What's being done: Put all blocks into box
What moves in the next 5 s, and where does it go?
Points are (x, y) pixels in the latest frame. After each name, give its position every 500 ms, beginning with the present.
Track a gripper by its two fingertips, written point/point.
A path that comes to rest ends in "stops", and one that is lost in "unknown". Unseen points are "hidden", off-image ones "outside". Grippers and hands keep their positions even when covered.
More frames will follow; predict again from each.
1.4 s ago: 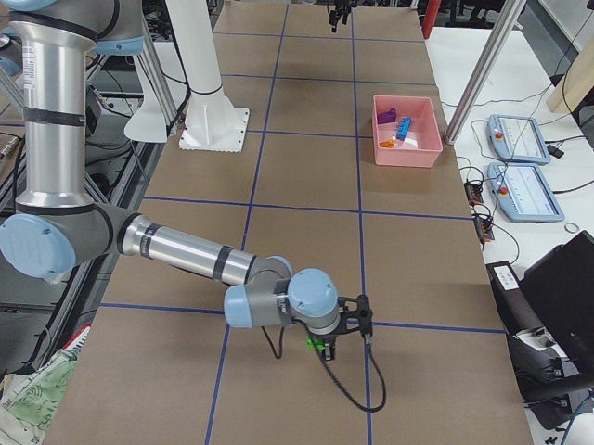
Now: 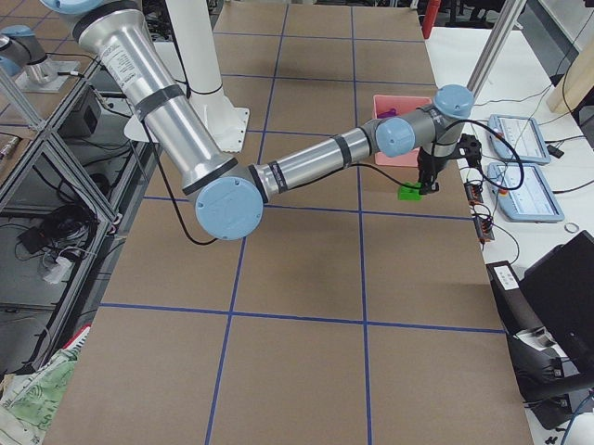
green block: (409, 192) (408, 157) (406, 122) (400, 116) (393, 121) (386, 125) hidden hidden hidden hidden (385, 126)
robot's right gripper: (421, 186)/(423, 194) (417, 141)/(418, 147) (414, 113)/(414, 118) (412, 105)/(411, 111) (404, 102)/(404, 109) (407, 96)/(405, 112) (420, 99)/(421, 114) (427, 132)/(434, 151) (401, 199)/(411, 224) (350, 247)/(358, 277) (307, 266)/(310, 298)

